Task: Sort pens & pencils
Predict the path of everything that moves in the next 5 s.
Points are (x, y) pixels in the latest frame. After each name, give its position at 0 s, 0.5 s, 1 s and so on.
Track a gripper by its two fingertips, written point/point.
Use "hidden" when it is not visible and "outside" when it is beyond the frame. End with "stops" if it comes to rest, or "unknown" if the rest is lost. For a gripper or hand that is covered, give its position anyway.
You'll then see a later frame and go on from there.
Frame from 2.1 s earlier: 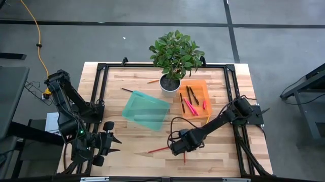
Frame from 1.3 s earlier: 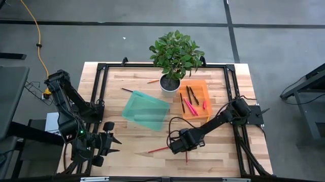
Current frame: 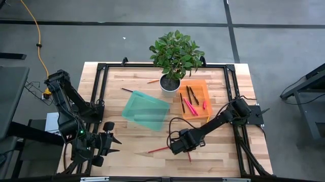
red pencil: (187, 150) (182, 147) (176, 144) (169, 142) (161, 137) (155, 129) (153, 121) (151, 121) (151, 116) (148, 107) (148, 106)
robot's left gripper: (121, 144)/(120, 150) (122, 144)/(120, 150) (123, 142)/(121, 148) (123, 140)/(121, 146) (124, 137)/(122, 143) (134, 123)/(132, 129) (139, 108)/(137, 114) (145, 103)/(143, 109) (145, 101)/(143, 106) (146, 101)/(143, 106) (149, 101)/(147, 106)
robot's right gripper: (187, 149)/(187, 149) (181, 146)/(182, 146) (175, 144)/(176, 143) (169, 142)/(170, 142) (163, 140)/(164, 139) (156, 128)/(157, 128) (153, 123)/(154, 123) (151, 123)/(152, 122) (151, 115)/(151, 115) (148, 106)/(149, 106) (147, 104)/(148, 104)

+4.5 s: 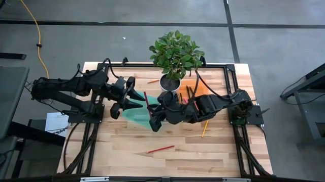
red pencil: (148, 107) (148, 106) (148, 105) (148, 104) (147, 104) (147, 102) (146, 103) (144, 99) (142, 105) stops
robot's left gripper: (146, 101)/(143, 106) (149, 101)/(147, 106) (150, 101)/(147, 106) (150, 101)/(148, 105) (149, 101)/(149, 102) (149, 100)/(149, 101) (147, 102)/(147, 102) (147, 98)/(147, 99) (145, 105)/(145, 105) (148, 105)/(148, 106) (146, 104)/(146, 105)
robot's right gripper: (148, 106)/(149, 106) (147, 104)/(148, 104) (147, 104)/(148, 104) (147, 104)/(148, 104) (147, 104)/(148, 103) (147, 105)/(151, 101) (160, 108)/(165, 104) (166, 112)/(171, 108) (169, 112)/(173, 108) (171, 113)/(176, 108) (172, 116)/(176, 111)

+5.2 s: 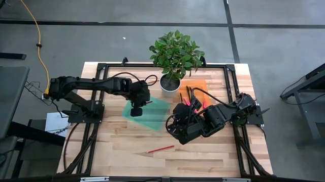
red pencil: (141, 106) (146, 110) (149, 112) stops
robot's left gripper: (145, 104)/(145, 105) (144, 104)/(144, 107) (145, 105)/(143, 113) (145, 112)/(144, 119) (127, 118)/(126, 127) (116, 130)/(116, 139) (108, 138)/(108, 147) (107, 136)/(108, 146) (107, 134)/(108, 143) stops
robot's right gripper: (172, 116)/(176, 111) (172, 116)/(176, 111) (173, 116)/(176, 111) (176, 108)/(180, 103) (191, 98)/(196, 94) (174, 131)/(177, 127) (165, 148)/(166, 144) (164, 151)/(166, 147) (167, 150)/(168, 145) (169, 146)/(169, 141) (171, 150)/(171, 145)

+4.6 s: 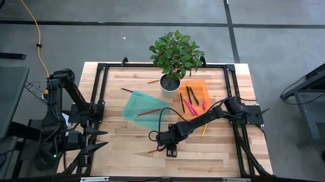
red pencil: (160, 149) (160, 149) (161, 149) (161, 149) (161, 144) (155, 143) (146, 129) (143, 119) (145, 112) (147, 105) (148, 103)
robot's left gripper: (108, 134)/(108, 143) (108, 134)/(108, 143) (108, 134)/(108, 143) (108, 135)/(108, 144) (108, 135)/(108, 144) (108, 135)/(108, 144) (108, 135)/(108, 144) (109, 136)/(108, 145) (109, 137)/(109, 145) (117, 118)/(117, 126) (110, 96)/(109, 103)
robot's right gripper: (169, 147)/(170, 142) (171, 150)/(171, 145) (171, 147)/(171, 143) (170, 144)/(170, 140) (170, 143)/(170, 141) (167, 144)/(167, 144) (154, 135)/(154, 135) (155, 116)/(155, 116) (154, 117)/(156, 114) (157, 115)/(159, 111) (167, 114)/(170, 111)

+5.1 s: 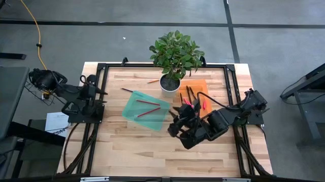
robot's left gripper: (108, 95)/(108, 102) (110, 101)/(109, 107) (121, 91)/(121, 96) (123, 85)/(121, 90) (124, 84)/(123, 88) (126, 85)/(124, 90) (128, 86)/(126, 90) (129, 87)/(127, 91) (129, 89)/(127, 93) (129, 88)/(128, 91) (128, 89)/(128, 91)
robot's right gripper: (170, 111)/(173, 108) (183, 99)/(186, 96) (186, 91)/(189, 88) (186, 91)/(189, 88) (185, 92)/(189, 89) stops

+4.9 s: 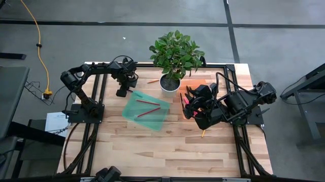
dark blue pencil: (132, 92) (132, 92) (133, 90) (133, 84) (139, 93) (143, 103) (145, 107) stops
robot's left gripper: (128, 89)/(128, 90) (128, 90)/(128, 92) (128, 89)/(128, 90) (128, 84)/(128, 84) (133, 89)/(133, 89) (138, 99)/(138, 100) (141, 88)/(140, 91) (143, 76)/(143, 79) (148, 74)/(147, 76) (149, 78)/(148, 80) (149, 77)/(149, 80)

